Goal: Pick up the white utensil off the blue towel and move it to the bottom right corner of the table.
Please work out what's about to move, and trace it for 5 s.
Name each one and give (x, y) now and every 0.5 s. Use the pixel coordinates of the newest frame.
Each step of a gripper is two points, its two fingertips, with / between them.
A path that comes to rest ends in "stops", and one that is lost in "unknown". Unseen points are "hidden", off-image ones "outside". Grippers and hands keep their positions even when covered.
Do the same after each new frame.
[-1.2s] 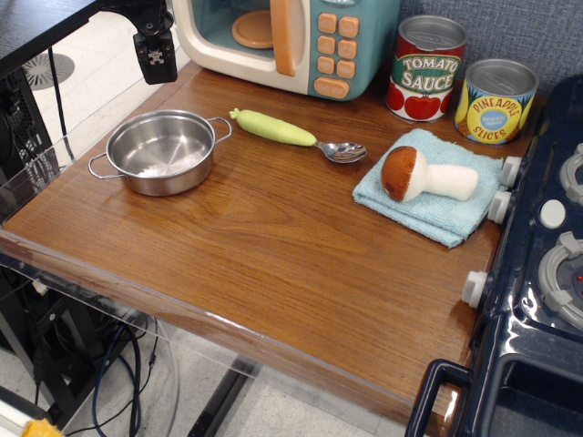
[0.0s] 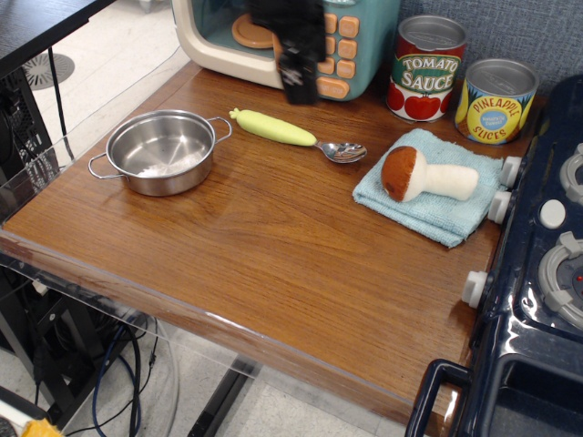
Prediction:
white plush mushroom with brown cap: (426, 177) (426, 177) (426, 178) (424, 181) (422, 157) (412, 127) (384, 192) (352, 276) (341, 330) (346, 331) (350, 331)
black robot gripper: (302, 102)/(312, 67) (351, 147)/(371, 112) (381, 177)/(405, 147) (384, 183)/(400, 163) (383, 157)/(398, 137) (364, 127)/(381, 107) (333, 191)/(353, 168) (303, 272)/(323, 246) (291, 326)/(313, 297) (291, 326)/(324, 285) (291, 312)/(331, 262)

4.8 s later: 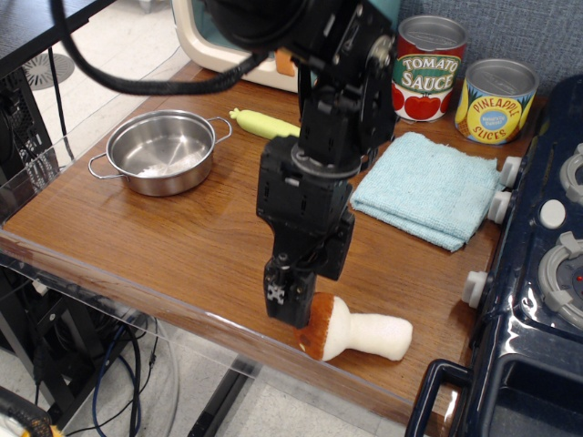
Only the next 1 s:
black robot gripper: (291, 326)/(330, 278) (291, 290)/(334, 240) (291, 283)/(334, 232)

